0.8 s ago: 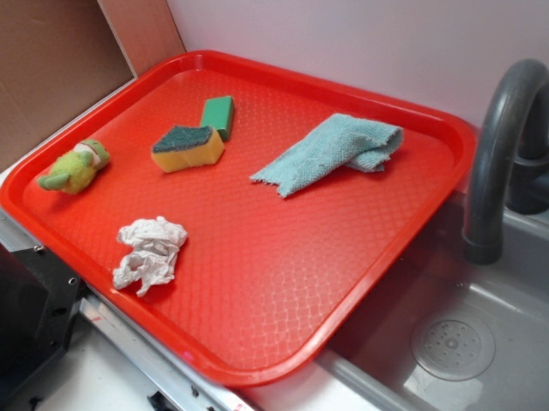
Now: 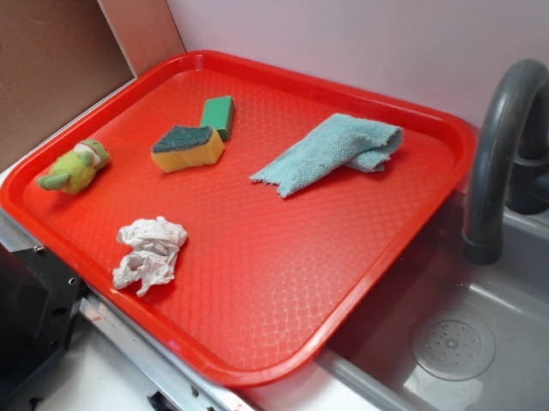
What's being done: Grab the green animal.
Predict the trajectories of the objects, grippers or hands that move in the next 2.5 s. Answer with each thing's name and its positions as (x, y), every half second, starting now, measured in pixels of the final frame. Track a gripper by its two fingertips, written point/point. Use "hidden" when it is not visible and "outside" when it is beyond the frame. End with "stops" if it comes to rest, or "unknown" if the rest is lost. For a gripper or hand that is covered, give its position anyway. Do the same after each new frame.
robot's right gripper: outside outside/(38, 109) (33, 115)/(79, 130) (41, 138)/(83, 153) (49, 160)/(89, 176) (66, 164)/(91, 174)

